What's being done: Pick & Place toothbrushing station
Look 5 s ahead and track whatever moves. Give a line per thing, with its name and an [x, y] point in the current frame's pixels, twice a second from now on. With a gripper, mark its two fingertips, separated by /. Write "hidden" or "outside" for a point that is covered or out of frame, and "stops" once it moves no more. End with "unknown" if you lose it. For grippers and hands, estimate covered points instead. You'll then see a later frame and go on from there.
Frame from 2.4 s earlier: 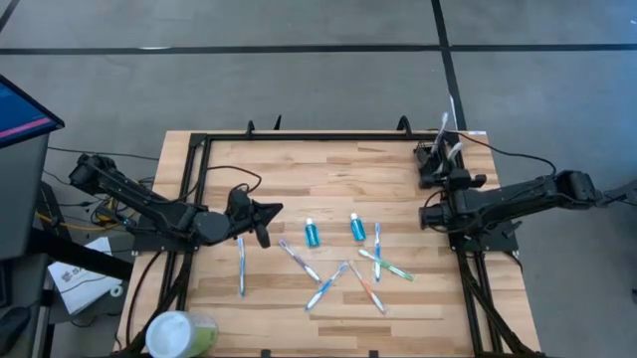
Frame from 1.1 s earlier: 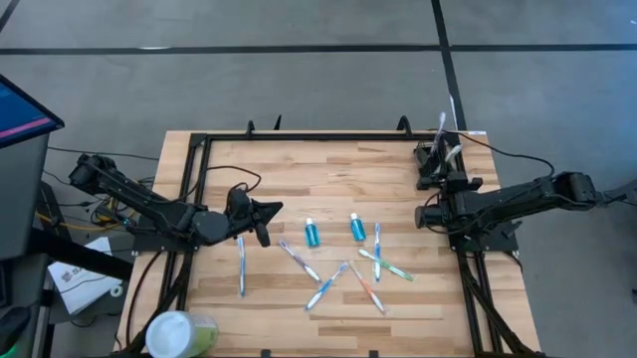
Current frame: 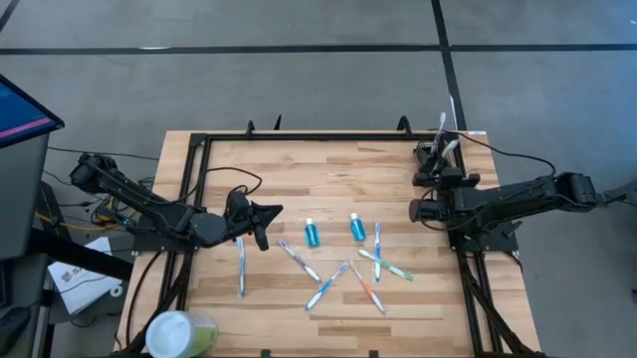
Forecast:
pale wrapped toothbrush: [445, 156] [445, 159] [445, 154] [452, 142] [454, 137] [448, 134] [432, 128] [434, 122] [436, 126] [435, 131] [435, 134]
robot's right gripper: [441, 155]/[441, 155] [440, 158]/[441, 158] [442, 152]/[442, 152] [452, 139]/[452, 139] [450, 140]/[450, 140] [448, 143]/[448, 143] [431, 128]/[432, 128] [435, 121]/[436, 121] [437, 128]/[438, 128] stops

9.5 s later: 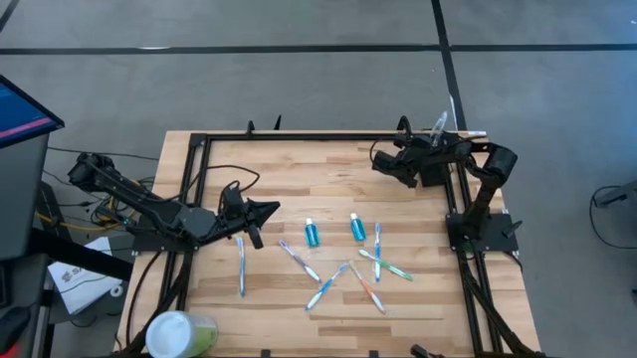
pale wrapped toothbrush: [432, 137] [433, 138] [432, 141] [431, 148] stops
robot's left gripper: [280, 203]/[280, 203] [280, 203]/[280, 203] [280, 203]/[280, 204] [280, 203]/[280, 203] [280, 203]/[280, 203] [280, 203]/[280, 203] [275, 201]/[275, 201] [275, 208]/[275, 208] [278, 213]/[278, 213] [288, 204]/[288, 204] [287, 193]/[287, 193]
robot's right gripper: [430, 136]/[430, 136] [431, 136]/[432, 136] [428, 135]/[433, 137] [428, 135]/[432, 137] [421, 138]/[431, 142] [428, 138]/[440, 143] [443, 135]/[455, 140] [437, 141]/[444, 142] [397, 168]/[398, 168] [388, 161]/[388, 161] [394, 153]/[394, 153]

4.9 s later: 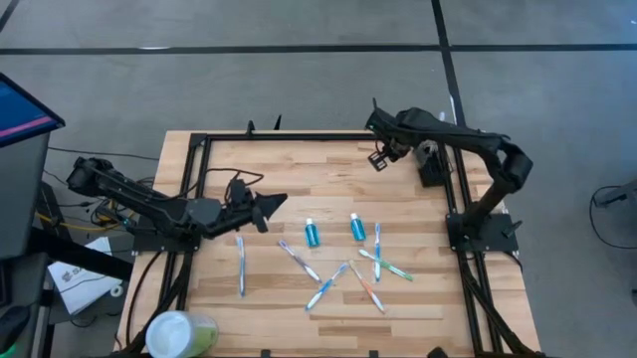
robot's left gripper: [287, 195]/[287, 195] [287, 183]/[287, 183] [286, 181]/[286, 181] [286, 180]/[286, 180] [286, 179]/[286, 179] [286, 180]/[286, 180] [291, 198]/[291, 198] [288, 227]/[288, 227] [281, 237]/[281, 238] [279, 245]/[279, 245] [278, 247]/[278, 247]
robot's right gripper: [392, 155]/[392, 155] [404, 149]/[404, 149] [415, 143]/[415, 143] [424, 143]/[424, 143] [419, 144]/[419, 144] [387, 142]/[387, 142] [370, 156]/[370, 156] [375, 191]/[375, 191] [378, 234]/[378, 234] [373, 261]/[373, 261] [388, 269]/[388, 269]

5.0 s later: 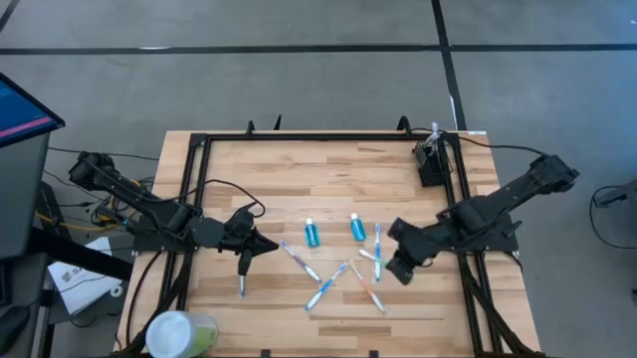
robot's right gripper: [388, 269]/[388, 269] [388, 287]/[388, 287] [362, 287]/[365, 283] [352, 283]/[361, 273] [354, 277]/[361, 270] [355, 274]/[364, 265] [354, 276]/[363, 268] [351, 278]/[359, 268] [352, 281]/[361, 272] [351, 281]/[360, 271] [357, 279]/[362, 272]

